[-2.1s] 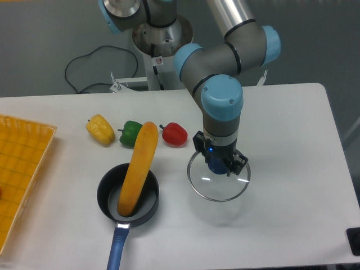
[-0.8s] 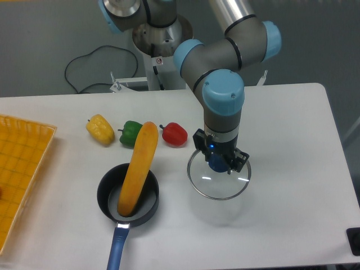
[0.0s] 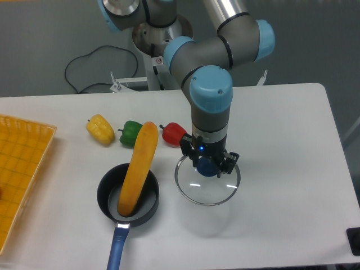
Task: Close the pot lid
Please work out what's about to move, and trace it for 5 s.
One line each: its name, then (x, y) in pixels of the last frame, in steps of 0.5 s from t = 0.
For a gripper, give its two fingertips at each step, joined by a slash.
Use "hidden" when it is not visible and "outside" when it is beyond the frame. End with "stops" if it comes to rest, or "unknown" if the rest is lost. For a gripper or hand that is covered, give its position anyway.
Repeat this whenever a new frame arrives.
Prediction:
glass pot lid with blue knob: (208, 178) (193, 178) (178, 172) (164, 174) (156, 177) (149, 179) (139, 179) (138, 179) (137, 179) (135, 180) (133, 181)
gripper: (218, 174)/(199, 166) (204, 175)/(184, 167) (186, 170)/(168, 161) (171, 173)/(153, 165) (166, 174)/(147, 168) (160, 178)/(140, 173) (147, 177)/(128, 173) (147, 177)/(128, 173) (148, 177)/(128, 172) (145, 178)/(125, 174) (144, 179)/(124, 174)

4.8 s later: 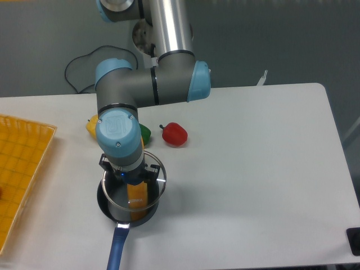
glass pot lid with blue knob: (134, 181) (131, 182) (129, 184) stops
gripper: (144, 178)/(124, 174) (138, 185)/(118, 181) (136, 185)/(116, 181) (136, 183)/(116, 179) (137, 185)/(117, 181) (137, 186)/(117, 182) (138, 188)/(117, 184) (143, 190)/(112, 183) (143, 190)/(112, 183) (152, 181)/(122, 168) (183, 172)/(157, 154)

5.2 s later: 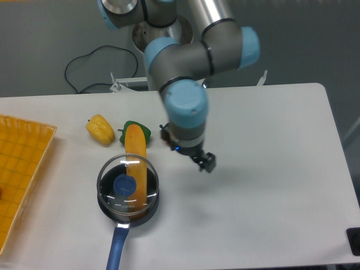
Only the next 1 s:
gripper: (202, 167)/(175, 148) (242, 153)/(221, 130) (267, 120)/(248, 96)

